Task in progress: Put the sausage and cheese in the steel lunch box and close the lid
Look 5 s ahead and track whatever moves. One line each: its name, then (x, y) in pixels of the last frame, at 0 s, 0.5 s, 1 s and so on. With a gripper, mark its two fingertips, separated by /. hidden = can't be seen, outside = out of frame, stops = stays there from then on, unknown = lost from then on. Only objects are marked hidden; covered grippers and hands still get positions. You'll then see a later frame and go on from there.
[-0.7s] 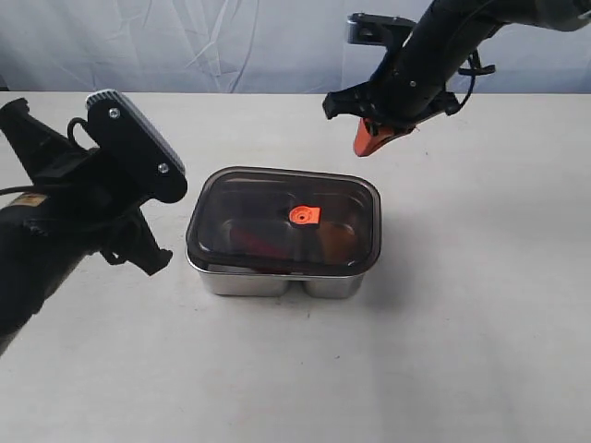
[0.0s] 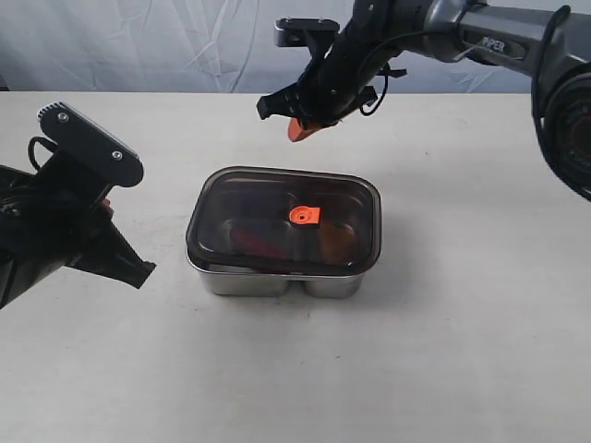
robot's left gripper: (101, 204)/(102, 204) (102, 205)/(103, 205) (115, 206)/(115, 207) (189, 173)/(189, 173) (230, 228)/(230, 228) (230, 237)/(231, 237) (232, 223)/(232, 223) (202, 155)/(202, 156) (4, 100)/(5, 101) outside outside
robot's right gripper: (293, 137)/(293, 137) (253, 170)/(253, 170) (269, 164)/(269, 164) (314, 102)/(314, 102) (359, 244)/(359, 244) (358, 256)/(358, 256) (364, 216)/(364, 216) (446, 168)/(446, 168) (538, 279)/(538, 279) stops

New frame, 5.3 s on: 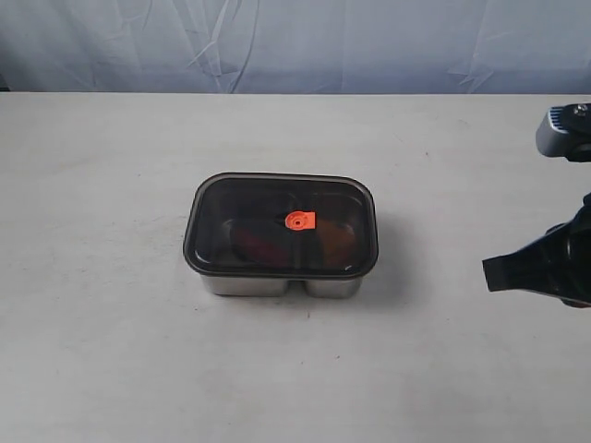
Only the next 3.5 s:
robot's right gripper: (529, 272)/(529, 272) (511, 245)/(511, 245) outside outside outside stops

